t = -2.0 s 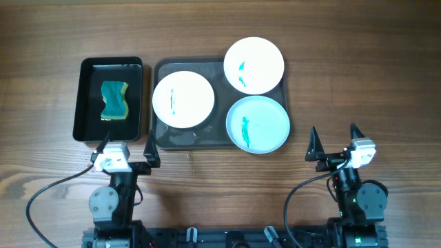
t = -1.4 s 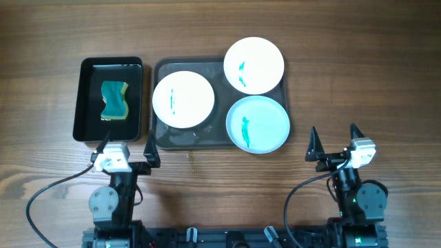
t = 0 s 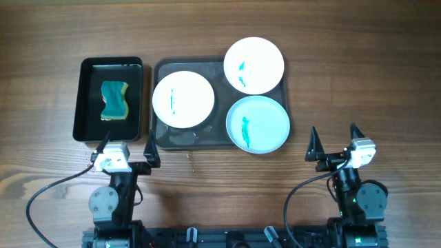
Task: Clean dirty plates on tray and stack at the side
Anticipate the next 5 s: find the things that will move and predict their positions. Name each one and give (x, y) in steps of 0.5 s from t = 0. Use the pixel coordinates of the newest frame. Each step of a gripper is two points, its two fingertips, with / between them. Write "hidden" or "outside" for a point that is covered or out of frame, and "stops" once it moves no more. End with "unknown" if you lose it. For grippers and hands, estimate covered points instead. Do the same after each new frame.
robot's left gripper: (113, 132)/(149, 131) (113, 132)/(149, 131) (113, 132)/(149, 131) (117, 131)/(152, 131) (106, 115)/(144, 112) (107, 104)/(144, 94) (117, 105)/(151, 95) (101, 104)/(137, 92) (98, 103)/(133, 91) (94, 104)/(130, 91) (94, 103)/(115, 95)
robot's right gripper: (313, 128)/(350, 125) (313, 128)/(350, 125) (313, 128)/(350, 125) (316, 125)/(352, 122) (313, 113)/(350, 105) (304, 81)/(339, 79) (271, 83)/(296, 84) (208, 89)/(226, 87) (210, 92)/(219, 92) (213, 97)/(215, 97) (214, 97)/(214, 97)

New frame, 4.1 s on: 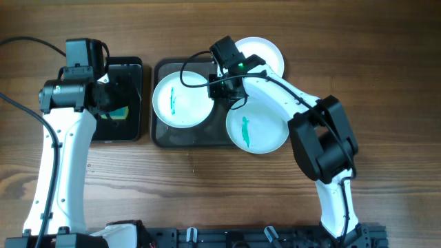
green and yellow sponge: (114, 101) (114, 101) (114, 101) (115, 101) (115, 102) (127, 79) (176, 103) (178, 101) (180, 99) (182, 98) (186, 101)
robot's left gripper: (97, 103)/(131, 92) (93, 104)/(125, 92) (96, 101)/(116, 94) (110, 101)/(126, 97) (118, 102)/(118, 102) (130, 80)/(130, 80) (176, 104)/(176, 104) (199, 97)/(199, 97) (187, 93)/(188, 93) (177, 100)/(177, 100) (197, 104)/(197, 104)
robot's right gripper: (212, 94)/(217, 94) (214, 97)/(214, 97) (214, 97)/(214, 97) (214, 96)/(215, 96) (214, 96)/(215, 96) (214, 96)/(215, 96) (214, 96)/(215, 96) (217, 95)/(217, 95) (215, 96)/(216, 96) (214, 102)/(215, 102) (217, 103)/(217, 103)

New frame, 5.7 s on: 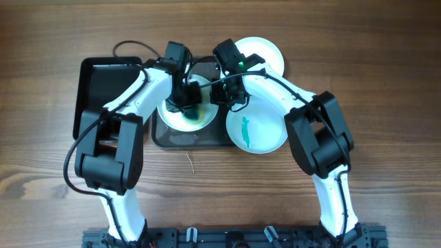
green and yellow sponge: (192, 105) (181, 94) (190, 108) (166, 92) (143, 81) (125, 84) (121, 85) (122, 85) (140, 81) (158, 77) (162, 75)
white plate: (187, 103) (187, 103) (188, 107) (188, 105) (189, 100) (196, 82) (201, 67) (200, 79) (211, 83) (311, 61) (331, 83)
robot's left gripper: (198, 106)/(198, 106) (177, 94)/(177, 94) (196, 110)/(196, 110) (178, 99)/(179, 99) (137, 79)/(137, 79) (118, 82)/(118, 82) (119, 82)/(119, 82) (119, 82)/(119, 82) (138, 79)/(138, 79) (162, 74)/(163, 74) (162, 73)/(163, 73)
robot's right gripper: (217, 102)/(217, 102) (217, 102)/(217, 102) (217, 102)/(217, 103) (217, 102)/(217, 102) (221, 105)/(221, 105) (231, 71)/(231, 71) (221, 64)/(221, 64) (216, 64)/(216, 64) (234, 79)/(234, 79) (355, 64)/(355, 64) (360, 99)/(360, 99)

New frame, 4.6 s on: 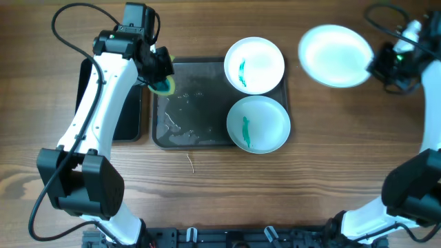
white plate: (336, 56) (330, 90) (323, 100) stops
light blue plate: (258, 124) (258, 124) (258, 124) (258, 124) (258, 124) (258, 124) (241, 122) (223, 121) (212, 117) (202, 112) (193, 107)
robot's right gripper: (368, 70)/(368, 70) (357, 103)/(357, 103) (344, 112)/(351, 118) (308, 114)/(316, 118) (291, 131)/(299, 134) (289, 128)/(295, 130) (287, 132)/(287, 133) (261, 131)/(261, 131) (230, 111)/(230, 111) (221, 115)/(228, 118) (226, 97)/(234, 98)

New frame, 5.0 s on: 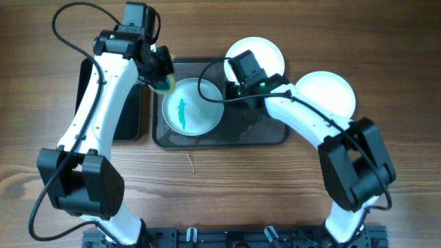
green and yellow sponge: (163, 75) (163, 75) (167, 77) (174, 98) (195, 107) (200, 109) (205, 110) (212, 109) (189, 102) stops
robot's left gripper: (162, 73)/(163, 73) (162, 73)/(163, 73) (167, 76)/(167, 76) (177, 99)/(177, 99) (187, 110)/(188, 110) (214, 114)/(214, 114) (180, 107)/(180, 107) (219, 109)/(220, 109) (180, 103)/(180, 103) (194, 113)/(195, 113) (215, 108)/(215, 108)
robot's right gripper: (226, 97)/(234, 98) (220, 103)/(226, 103) (221, 105)/(222, 105) stops

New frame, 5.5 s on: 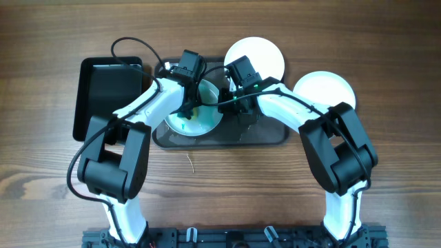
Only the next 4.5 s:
green and yellow sponge: (189, 103) (182, 96) (175, 90) (163, 89) stops
light blue plate: (193, 107) (197, 111) (201, 114) (218, 108) (229, 81) (230, 65) (206, 99) (191, 116) stops
robot's left gripper: (182, 104)/(182, 104) (171, 109)/(171, 109) (173, 89)/(173, 89) (162, 88)/(162, 88) stops
robot's right gripper: (222, 106)/(222, 107) (221, 108)/(221, 108) (231, 112)/(231, 112) (248, 100)/(248, 99) (257, 81)/(258, 81) (252, 72)/(253, 72) (236, 95)/(236, 95) (211, 115)/(225, 116) (214, 103)/(226, 99) (214, 104)/(215, 104)

